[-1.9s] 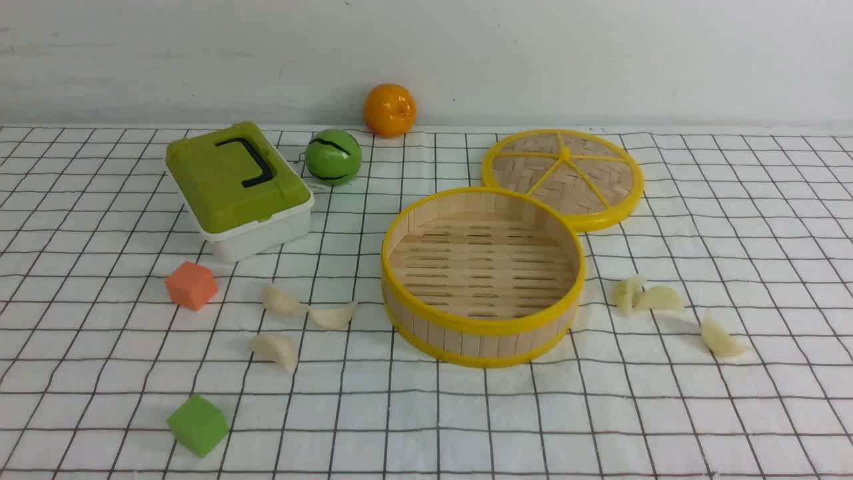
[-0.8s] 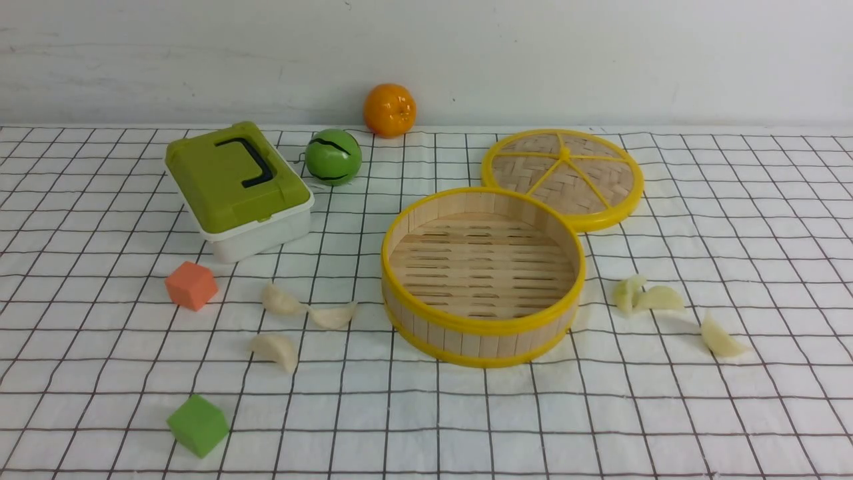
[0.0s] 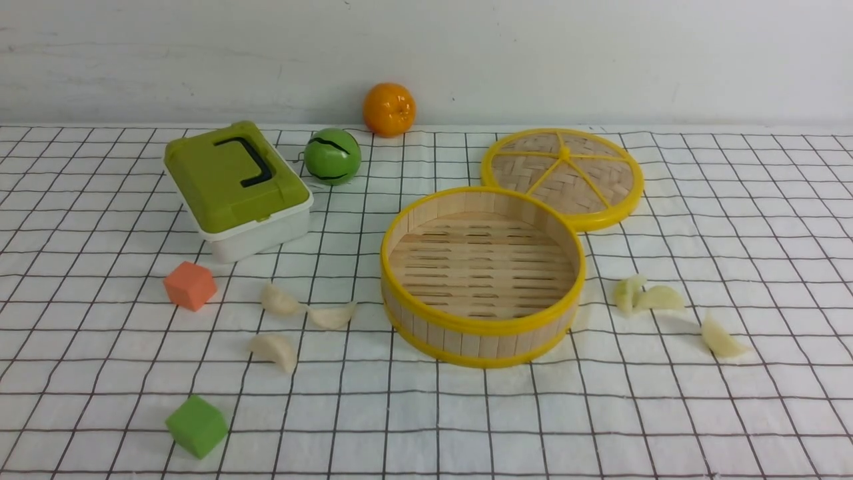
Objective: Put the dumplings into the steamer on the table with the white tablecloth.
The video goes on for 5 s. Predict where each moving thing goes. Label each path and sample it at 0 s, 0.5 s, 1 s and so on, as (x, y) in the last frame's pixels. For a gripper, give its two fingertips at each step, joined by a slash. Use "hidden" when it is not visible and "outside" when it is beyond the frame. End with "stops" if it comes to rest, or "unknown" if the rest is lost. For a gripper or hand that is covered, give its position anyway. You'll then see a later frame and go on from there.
white dumpling: (281, 300) (281, 300) (281, 300) (281, 300) (281, 300) (284, 300) (354, 278) (423, 255) (441, 248) stops
robot's left gripper: outside outside (141, 285)/(141, 285) (266, 277)/(266, 277) (263, 287)/(298, 273) (277, 298)/(294, 293) (390, 186)/(408, 185) (442, 246)/(458, 247) (420, 225)/(464, 229) (322, 191)/(360, 202) (324, 305)/(350, 325)
robot's right gripper: outside outside outside (756, 422)/(758, 422) (719, 435)/(721, 435) (715, 427)/(719, 426) (708, 425)/(712, 423) (703, 428)/(708, 426) (701, 428)/(707, 426) (704, 444)/(712, 440) (692, 441)/(702, 438)

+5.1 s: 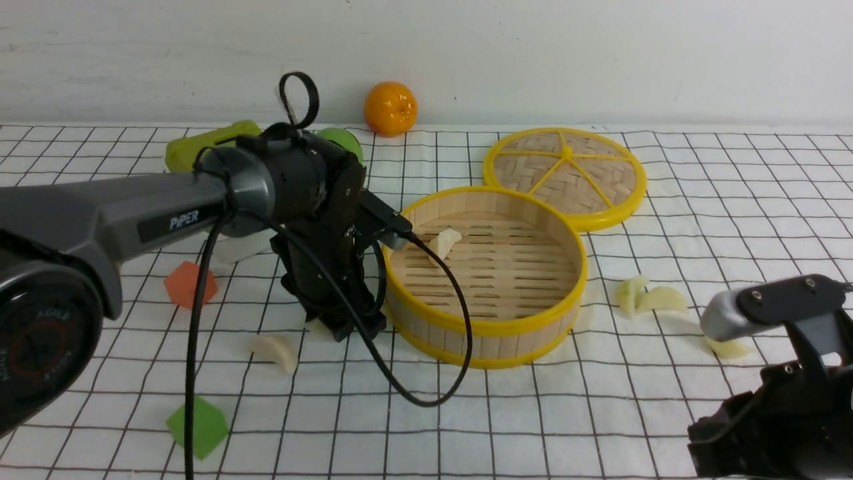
white dumpling: (328, 323) (316, 300) hidden hidden hidden (493, 244) stops
white dumpling: (275, 351) (275, 351) (275, 351) (275, 351) (275, 351) (275, 351) (275, 351) (275, 351) (276, 348) (315, 295) (471, 213)
robot's left gripper: (326, 314)/(350, 335) (313, 296)/(333, 308) (516, 193)/(541, 193) (494, 237)/(517, 238) (481, 246)/(517, 249) (376, 49)/(426, 57) (283, 166)/(323, 172) (253, 315)/(286, 307) (265, 350)/(298, 336) (287, 290)/(307, 287) (479, 189)/(499, 191)
robot's right gripper: (692, 440)/(702, 437) (690, 436)/(702, 433) (688, 431)/(700, 428) (687, 432)/(701, 427) (685, 432)/(700, 427) (684, 432)/(699, 427) (679, 457)/(696, 453) (674, 456)/(692, 453) (660, 454)/(679, 451) (650, 455)/(669, 449) (648, 453)/(669, 447)

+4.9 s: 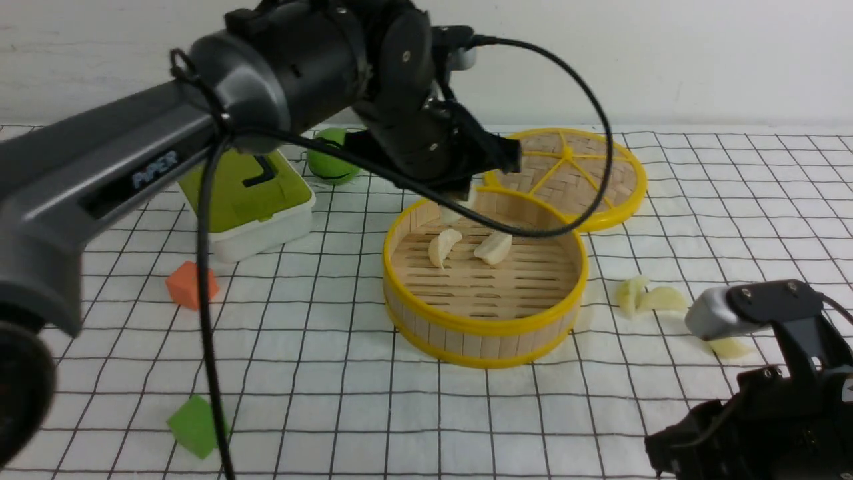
white dumpling: (457, 204) (525, 249) (530, 256) (532, 259) (532, 259) (532, 259) (532, 259) hidden hidden hidden (532, 259)
pale green dumpling: (724, 340) (724, 340) (724, 340) hidden (724, 340) (725, 344) (624, 288) (497, 259) (437, 270) (432, 271) (428, 272)
robot's left gripper: (446, 185)/(466, 186) (521, 239)/(538, 243) (533, 245)/(559, 250) (457, 41)/(478, 47) outside (0, 310)/(0, 310) outside outside outside outside outside
robot's right gripper: (648, 453)/(669, 447) (648, 451)/(669, 445) (647, 445)/(669, 438) (645, 447)/(667, 438) (713, 281)/(741, 280) (696, 335)/(730, 326) (663, 277)/(682, 278) (428, 249)/(446, 248) (418, 257)/(451, 260) (557, 171)/(585, 170) (651, 320)/(683, 298)

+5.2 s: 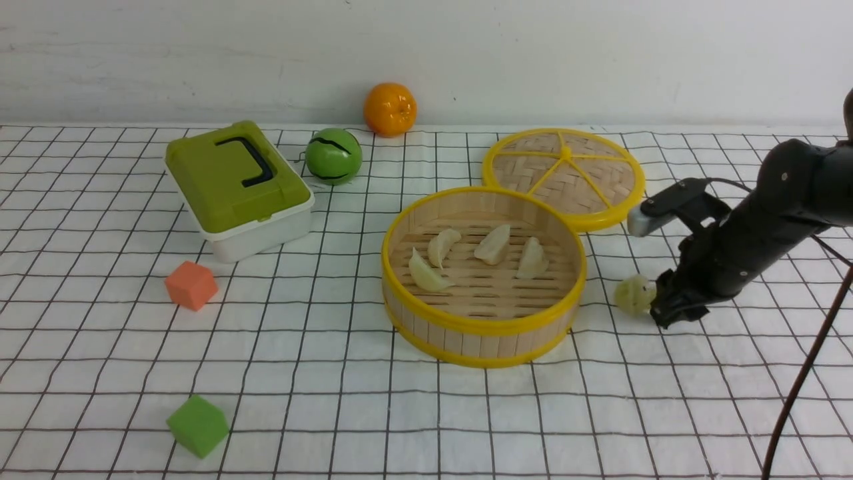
pale green dumpling: (657, 299) hidden hidden hidden (600, 283) (475, 275) (471, 281) stops
pale green dumpling: (630, 295) (624, 287) (618, 279) (616, 277) (616, 277) (616, 277) (616, 277) (616, 277) (613, 279) (593, 242) (556, 244)
robot's right gripper: (656, 321)/(679, 305) (680, 326)/(681, 326) (648, 312)/(676, 286) (621, 318)/(630, 302) (580, 229)/(597, 224) (458, 265)/(473, 260) (475, 215)/(515, 206) (617, 255)/(650, 241) (599, 292)/(616, 274) (618, 225)/(632, 218) (517, 281)/(533, 280)

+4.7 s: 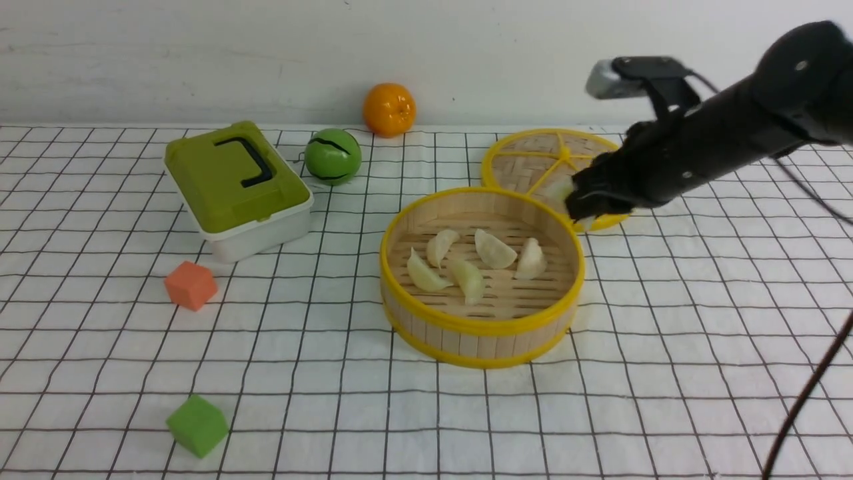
pale green dumpling: (578, 209) (536, 275) (520, 287) stops
robot's right gripper: (574, 208)/(590, 205) (515, 286)/(535, 284) (555, 189)/(590, 187) (799, 36)/(799, 36) (793, 323)/(794, 322) outside outside outside stops

